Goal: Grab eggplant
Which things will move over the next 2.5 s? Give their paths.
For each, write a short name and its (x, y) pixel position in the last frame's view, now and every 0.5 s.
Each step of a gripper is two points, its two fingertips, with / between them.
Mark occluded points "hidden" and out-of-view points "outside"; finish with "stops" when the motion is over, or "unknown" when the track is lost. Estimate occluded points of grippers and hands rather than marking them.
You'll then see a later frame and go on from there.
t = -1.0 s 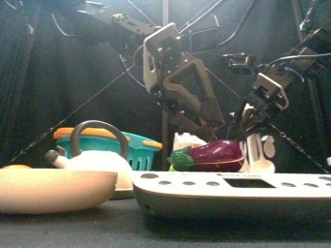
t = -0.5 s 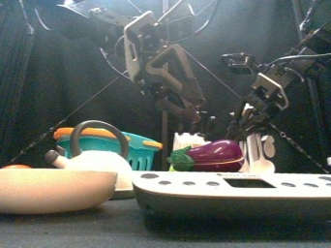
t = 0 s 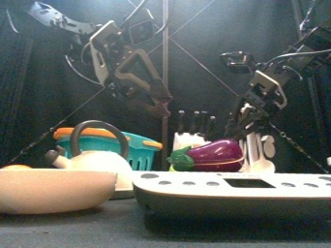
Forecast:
left gripper: (170, 99)/(168, 115) (141, 81)/(142, 97) (112, 82)/(115, 98) (103, 81)/(108, 97) (102, 79)/(107, 95) (102, 76)/(107, 93)
right gripper: (227, 134)/(237, 138) (230, 114)/(237, 126) (234, 86)/(236, 106) (220, 109)/(220, 123) (211, 141)/(209, 144) (213, 166)/(212, 156)

